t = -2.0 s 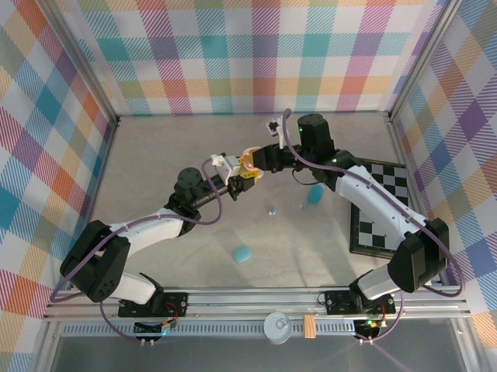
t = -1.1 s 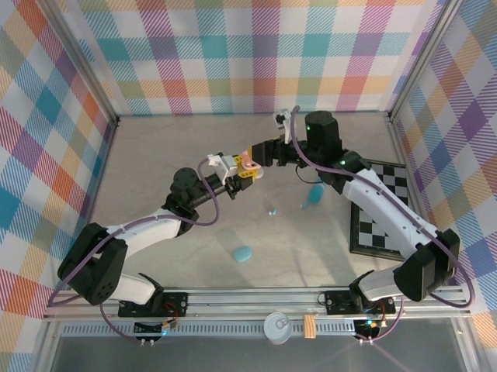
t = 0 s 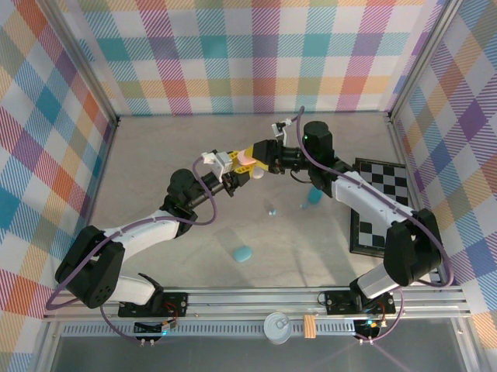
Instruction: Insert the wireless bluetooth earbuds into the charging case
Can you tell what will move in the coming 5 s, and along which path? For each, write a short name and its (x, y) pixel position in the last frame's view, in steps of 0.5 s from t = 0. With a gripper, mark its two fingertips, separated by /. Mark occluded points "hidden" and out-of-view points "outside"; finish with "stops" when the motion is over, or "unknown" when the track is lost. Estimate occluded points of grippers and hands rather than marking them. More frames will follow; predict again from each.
pink charging case: (246, 158) (258, 153) (269, 148) (276, 160) (280, 165) stops
blue charging case: (242, 253) (242, 253) (242, 253) (242, 253) (242, 253) (242, 253) (242, 253) (243, 250) (248, 235) (258, 219) (265, 206)
robot's left gripper: (246, 156)/(252, 163) (244, 153)/(251, 161) (232, 160)/(251, 183) (230, 188)/(248, 209) (234, 223)/(250, 246) (232, 244)/(246, 263) (235, 247)/(245, 260) (240, 249)/(246, 257) (243, 231)/(250, 240) (260, 212)/(267, 221) (263, 204)/(269, 213)
robot's right gripper: (245, 154)/(249, 160) (244, 152)/(245, 156) (267, 145)/(269, 148) (276, 158)/(280, 161) (277, 158)/(289, 165) (288, 144)/(306, 150) (288, 150)/(305, 155) (288, 155)/(305, 160) (285, 177)/(295, 185) (271, 198)/(277, 207) (267, 204)/(270, 208)

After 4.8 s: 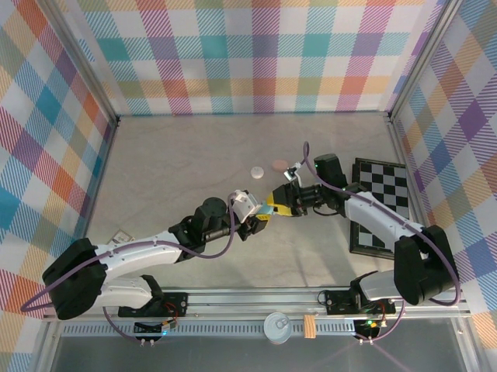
blue charging case: (265, 209) (266, 202) (268, 195) (269, 183) (268, 160) (264, 157) (263, 157) (263, 157) (265, 160) (259, 167) (258, 172)
robot's left gripper: (262, 205)/(268, 214) (262, 203)/(269, 211) (263, 201)/(269, 210) (243, 165)/(262, 184) (254, 151)/(268, 175) (264, 155)/(270, 173) (265, 156)/(269, 169) (266, 156)/(269, 166) (266, 158)/(269, 167) (260, 167)/(262, 175) (259, 174)/(260, 182)
robot's right gripper: (267, 203)/(272, 209) (268, 203)/(269, 205) (267, 203)/(269, 205) (275, 177)/(276, 180) (275, 155)/(274, 159) (272, 154)/(271, 158) (271, 154)/(270, 158) (270, 155)/(269, 158) (271, 151)/(271, 162) (276, 159)/(286, 154) (260, 182)/(269, 159)

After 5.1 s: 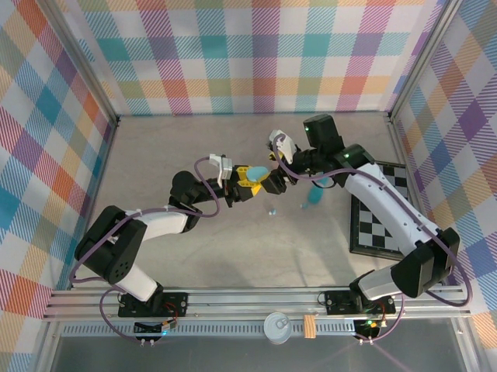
blue charging case: (258, 174) (256, 174) (253, 172) (248, 171) stops
robot's left gripper: (259, 174)/(260, 182) (258, 175)/(260, 184) (257, 177)/(259, 185) (250, 175)/(252, 183) stops
robot's right gripper: (259, 181)/(269, 160) (257, 172)/(269, 151) (256, 163)/(270, 143) (285, 153)/(302, 146) (300, 197)/(311, 207) (300, 199)/(307, 207) (301, 201)/(307, 208) (301, 198)/(305, 204) (300, 198)/(304, 204) (299, 198)/(302, 203) (299, 199)/(301, 201)

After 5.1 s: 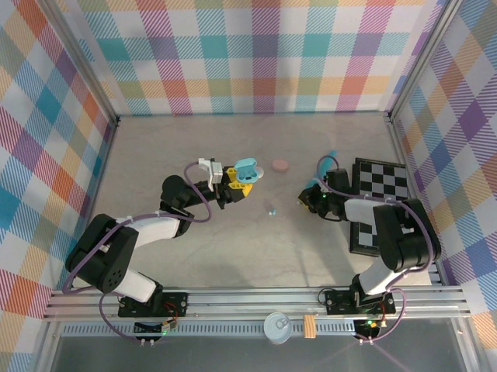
blue charging case: (247, 170) (249, 172) (252, 173) (258, 174) (262, 174) (262, 174) (261, 173) (261, 172) (253, 170) stops
blue earbud: (299, 203) (295, 199) (292, 196) hidden hidden (268, 178) (267, 177) (266, 176) (258, 174) stops
teal toy microphone: (321, 174) (323, 175) (326, 176) (328, 178) stops
robot's left gripper: (249, 174)/(251, 182) (250, 174)/(253, 182) (253, 177)/(256, 183) (260, 179)/(263, 185) (263, 180)/(267, 187) (264, 180)/(267, 186) (264, 179)/(267, 185) (262, 176)/(265, 183) (254, 174)/(258, 181) stops
robot's right gripper: (299, 198)/(301, 201) (298, 199)/(300, 201) (289, 187)/(292, 189) (278, 178)/(282, 179) (269, 172)/(273, 173) (267, 174)/(271, 174) (266, 174)/(272, 175) (277, 170)/(287, 172) (283, 190)/(291, 197) (272, 205)/(278, 211) (269, 207)/(273, 211)

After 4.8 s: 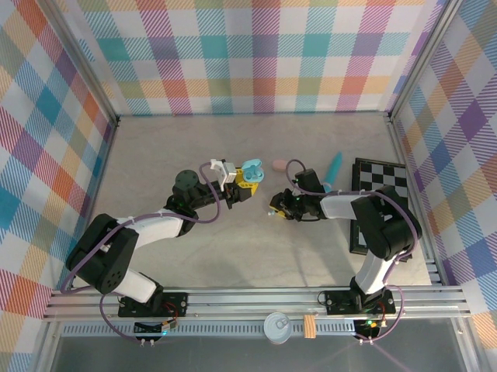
blue earbud: (272, 213) (268, 214) (267, 213) (267, 213) (269, 207) (272, 192) (270, 175) (258, 174) (252, 177) stops
robot's right gripper: (270, 206)/(275, 210) (268, 208)/(272, 211) (266, 208)/(270, 212) (265, 209)/(270, 213) (267, 210)/(269, 212) (272, 190)/(275, 192) (271, 172)/(275, 173) (257, 170)/(260, 171) (251, 175)/(254, 176) (249, 178)/(253, 179) (250, 176)/(256, 177)

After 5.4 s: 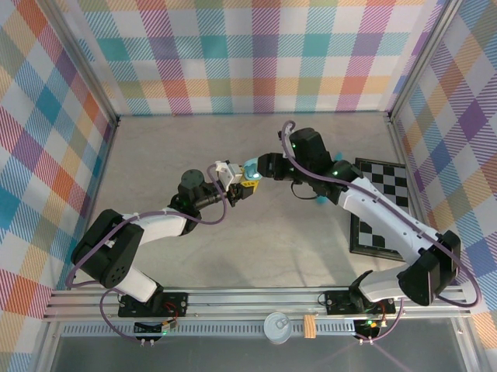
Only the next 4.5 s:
blue charging case: (252, 170) (253, 171) (253, 172) (253, 170) (253, 168) (253, 168) (256, 169) (266, 175) (271, 185) (273, 192)
robot's left gripper: (253, 172)/(257, 180) (253, 173)/(258, 180) (252, 172)/(257, 180) (251, 170)/(256, 178) (252, 165)/(257, 173) (252, 165)/(257, 173) (247, 156)/(262, 179) (235, 166)/(252, 189) (233, 195)/(249, 217) (226, 189)/(245, 209)
robot's right gripper: (259, 164)/(270, 165) (250, 155)/(265, 155) (255, 163)/(270, 164) (268, 161)/(278, 171) (253, 160)/(255, 170) (253, 161)/(254, 165) (260, 163)/(261, 167) (274, 166)/(276, 170) (271, 183)/(274, 186) (272, 184)/(279, 191)

